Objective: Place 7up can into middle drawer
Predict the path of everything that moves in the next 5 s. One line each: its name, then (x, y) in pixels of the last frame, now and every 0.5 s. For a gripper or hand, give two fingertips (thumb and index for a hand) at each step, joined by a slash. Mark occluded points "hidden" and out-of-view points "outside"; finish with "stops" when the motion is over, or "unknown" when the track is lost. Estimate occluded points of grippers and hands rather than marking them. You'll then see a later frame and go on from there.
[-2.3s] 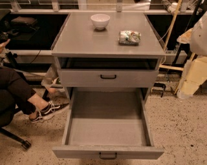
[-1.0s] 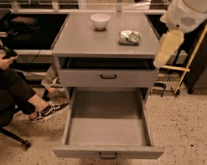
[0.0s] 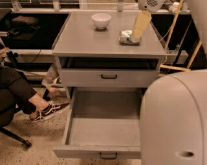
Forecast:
robot gripper with yellow fingers: (134, 42)/(134, 34) (132, 40)/(133, 32) (131, 36)/(132, 29) (127, 34)/(128, 28) (120, 39)/(122, 31) (115, 42)/(118, 33) (116, 44)/(119, 35) (117, 47)/(121, 35) (117, 50)/(122, 34) (120, 47)/(124, 34) (122, 44)/(125, 34)
human hand: (6, 49)/(9, 51) outside outside (6, 71)/(18, 75) outside outside (6, 71)/(18, 76) (14, 68)/(24, 73) (17, 61)/(26, 66) (13, 62)/(22, 66) (8, 63)/(19, 67)

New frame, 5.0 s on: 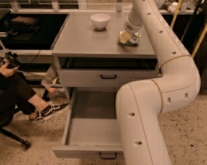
silver and green 7up can: (129, 38) (128, 38) (126, 39) (122, 35) (116, 32) (119, 32) (119, 27) (117, 19) (115, 10) (106, 34) (97, 58)
robot gripper with yellow fingers: (122, 44)/(125, 34) (123, 42)/(126, 34) (122, 42)/(125, 35) (117, 38)/(122, 31) (111, 34)/(116, 28) (114, 35)/(120, 29) (113, 29)/(120, 23) (110, 20)/(118, 14) (106, 10)/(116, 5) (97, 36)/(108, 28) (88, 61)/(100, 50)

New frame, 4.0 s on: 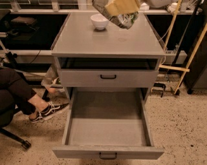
silver and green 7up can: (115, 10) (106, 34) (97, 58) (94, 82) (103, 103) (105, 109) (110, 114) (115, 120) (118, 126) (120, 130) (121, 132)
robot gripper with yellow fingers: (106, 10)/(116, 5) (97, 36)/(108, 28) (88, 61)/(100, 50) (86, 84)/(97, 73) (96, 105)/(105, 96) (98, 111)/(108, 102) (104, 115)/(113, 108) (110, 120)/(119, 115) (114, 126)/(122, 121) (115, 130)/(123, 125) (114, 132)/(125, 126)
human hand: outside outside outside (5, 102)/(17, 107) outside outside outside (1, 97)/(7, 94) (1, 101)/(7, 97) outside outside

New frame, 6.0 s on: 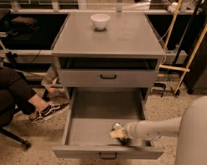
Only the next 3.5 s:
robot gripper with yellow fingers: (110, 134)/(129, 123) (111, 134)/(130, 123) (107, 131)/(132, 116) (101, 126)/(133, 107) (97, 124)/(129, 100) (93, 121)/(125, 94) (90, 104)/(131, 72) (89, 88)/(140, 52)

